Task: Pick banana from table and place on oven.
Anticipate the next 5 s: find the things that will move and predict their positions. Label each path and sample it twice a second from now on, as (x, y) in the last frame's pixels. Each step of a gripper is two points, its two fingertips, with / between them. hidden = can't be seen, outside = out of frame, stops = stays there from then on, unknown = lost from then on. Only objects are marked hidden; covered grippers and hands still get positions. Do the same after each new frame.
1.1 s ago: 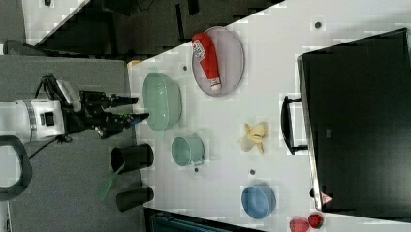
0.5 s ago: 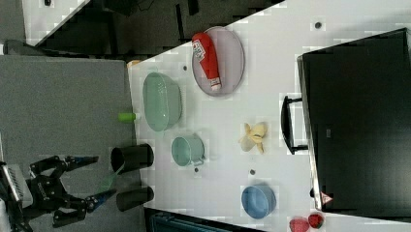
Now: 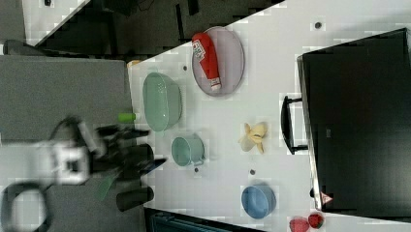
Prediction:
peeled plush banana: (254, 137) (254, 137) (254, 137) (253, 135) (252, 134) (245, 128) (236, 125) (227, 123) (217, 121) (267, 125) (329, 130)
black robot gripper: (150, 132)/(166, 160) (188, 128)/(204, 152) (223, 124)/(237, 146) (234, 128)/(245, 145) (241, 133)/(250, 145) (235, 131)/(244, 139) (225, 129)/(235, 137) (214, 126)/(226, 137) (203, 123)/(217, 136) (250, 125)/(262, 140) (309, 127)/(317, 145)

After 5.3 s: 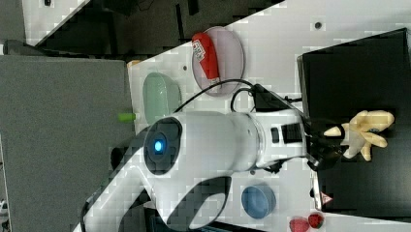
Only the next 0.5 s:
black robot gripper: (342, 129)/(348, 147) (277, 124)/(303, 146)

